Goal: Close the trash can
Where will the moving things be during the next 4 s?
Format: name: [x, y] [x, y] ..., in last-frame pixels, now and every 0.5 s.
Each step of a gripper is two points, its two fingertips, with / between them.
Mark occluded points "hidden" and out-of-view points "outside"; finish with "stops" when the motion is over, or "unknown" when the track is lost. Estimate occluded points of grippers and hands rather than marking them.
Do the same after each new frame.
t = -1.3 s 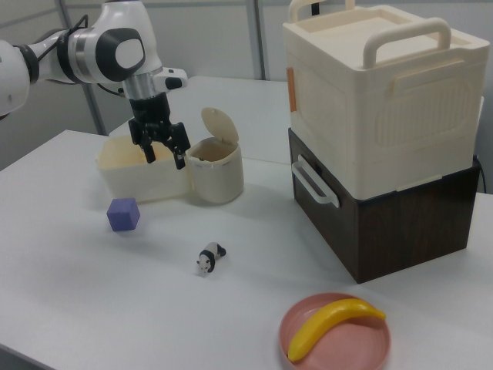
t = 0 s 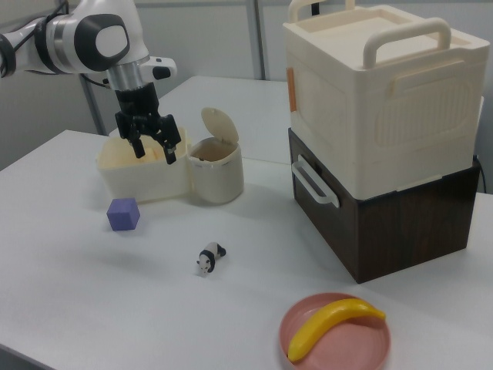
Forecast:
cream trash can lid: [220, 126] [220, 126] [220, 126] [220, 126] [218, 128] [217, 130] [214, 145] [213, 150] [213, 150]
gripper: [173, 162]/[144, 157] [174, 167]/[152, 164] [195, 123]/[195, 123] [217, 81]/[217, 81] [219, 103]/[218, 103] [214, 110]/[214, 110] [209, 143]/[209, 143] [209, 150]/[208, 150] [187, 147]/[183, 146]

